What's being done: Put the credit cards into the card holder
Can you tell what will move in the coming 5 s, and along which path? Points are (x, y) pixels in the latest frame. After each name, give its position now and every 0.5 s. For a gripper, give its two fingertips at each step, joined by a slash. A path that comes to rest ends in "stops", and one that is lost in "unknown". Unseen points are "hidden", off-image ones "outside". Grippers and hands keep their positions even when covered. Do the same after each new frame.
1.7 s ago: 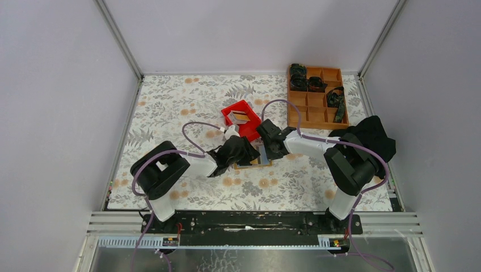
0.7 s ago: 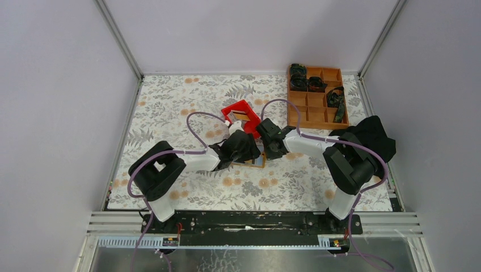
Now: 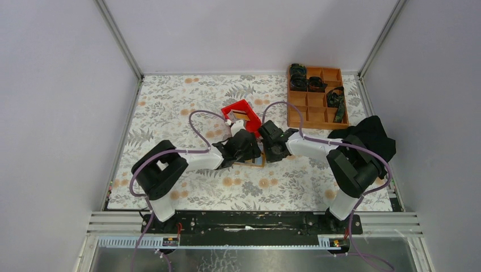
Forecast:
orange card holder: (247, 154) (246, 155) (244, 157) (242, 157) (241, 157) (241, 157) (240, 157) (238, 158) (235, 163) (232, 166) (230, 168)
robot's left gripper: (247, 153)/(259, 151) (245, 154)/(263, 150) (243, 156)/(260, 151) (241, 158)/(259, 153) (242, 158)/(258, 152) (242, 158)/(258, 151) (241, 158)/(257, 150) (239, 159)/(255, 151) (234, 161)/(251, 154) (231, 164)/(248, 156) (230, 165)/(247, 156)
robot's right gripper: (271, 160)/(271, 160) (270, 162)/(270, 162) (266, 161)/(266, 161) (261, 160)/(261, 160) (258, 163)/(258, 163) (256, 166)/(256, 166) (255, 166)/(255, 166) (254, 165)/(254, 165) (252, 165)/(252, 165) stops

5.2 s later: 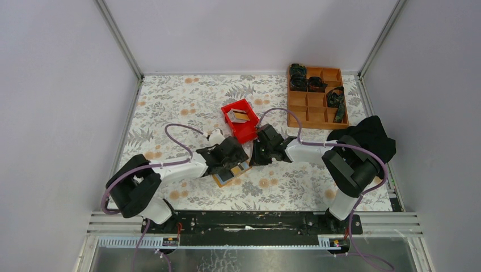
orange card holder: (230, 169) (230, 171) (229, 172) (230, 172) (230, 172) (230, 172) (230, 172) (234, 171) (237, 170) (240, 170) (243, 170)
robot's left gripper: (228, 165)/(245, 156) (224, 167)/(241, 158) (227, 167)/(229, 166) (228, 170)/(228, 170) (228, 171)/(228, 171) (232, 170)/(232, 170) (231, 166)/(231, 166) (216, 175)/(225, 170) (212, 182)/(221, 177) (211, 184)/(219, 180) (215, 182)/(223, 178)
robot's right gripper: (251, 164)/(251, 164) (251, 164)/(251, 164) (250, 164)/(250, 164) (250, 164)/(250, 164) (250, 164)/(250, 164) (250, 164)/(250, 164) (251, 164)/(251, 164) (252, 164)/(252, 164) (257, 164)/(257, 164) (260, 166)/(260, 166) (263, 169)/(263, 169)

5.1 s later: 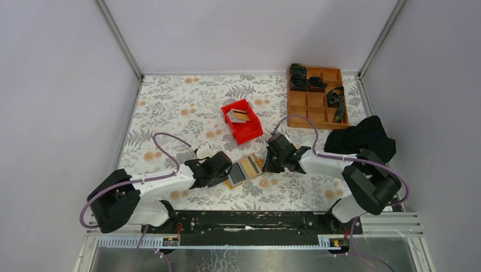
robot's left gripper: (218, 180)/(225, 177) (219, 178)/(227, 175) (214, 182)/(221, 179) (218, 179)/(225, 176) (222, 177)/(229, 174) (222, 177)/(229, 174) (224, 176)/(229, 174) stops
robot's right gripper: (264, 170)/(264, 170) (266, 171)/(266, 171) (269, 170)/(270, 170) (269, 167)/(271, 167) (269, 168)/(272, 168) (264, 168)/(270, 167) (260, 169)/(267, 169) (258, 170)/(264, 171) (257, 172)/(262, 173) (255, 174)/(260, 175) (251, 166)/(256, 167)

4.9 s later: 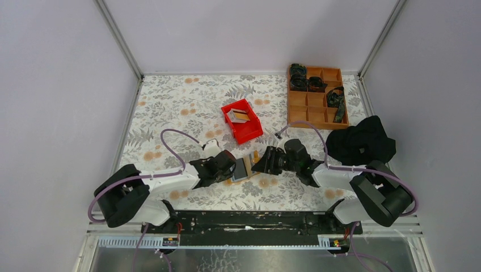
robot's left gripper: (226, 175)/(230, 174) (227, 175)/(230, 174) (227, 175)/(231, 174) (225, 177)/(233, 173) (221, 180)/(233, 172) (221, 180)/(232, 170) (231, 175)/(240, 164) (231, 172)/(240, 161) (230, 171)/(241, 161) (232, 171)/(242, 161) (237, 164)/(247, 155)

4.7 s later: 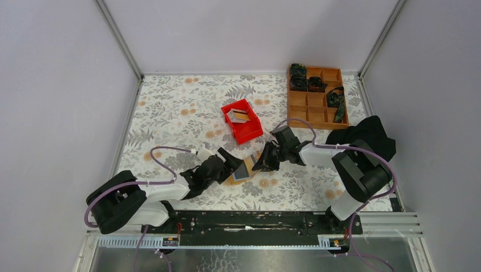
orange card holder: (244, 169) (249, 167) (254, 165) (257, 165) (257, 164) (256, 164) (256, 164) (256, 164) (257, 162) (259, 161) (261, 162)
robot's left gripper: (232, 171)/(242, 161) (239, 161)/(250, 152) (246, 160)/(258, 152) (250, 157)/(261, 149) (253, 156)/(264, 148) (253, 156)/(264, 148) (252, 158)/(262, 150) (252, 160)/(262, 151) stops
robot's right gripper: (253, 169)/(253, 169) (253, 170)/(253, 170) (253, 170)/(253, 170) (252, 169)/(259, 172) (258, 168)/(266, 170) (261, 163)/(269, 165) (259, 157)/(268, 157) (264, 153)/(274, 153) (268, 153)/(277, 153) (273, 156)/(282, 156) (276, 159)/(285, 159)

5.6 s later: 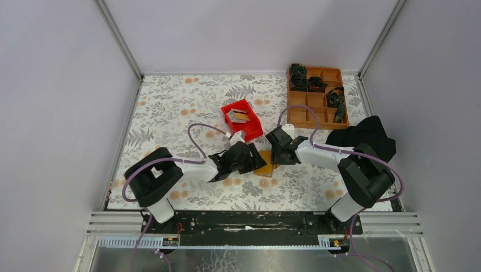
orange card holder: (265, 163) (268, 162) (270, 161) (272, 160) stops
robot's right gripper: (277, 160)/(286, 160) (278, 161)/(288, 161) (281, 160)/(291, 160) (281, 158)/(289, 158) (284, 157)/(287, 157) (288, 159)/(289, 159) (287, 158)/(293, 158) (281, 152)/(289, 152) (280, 153)/(288, 153) (283, 153)/(285, 153) (284, 152)/(284, 152)

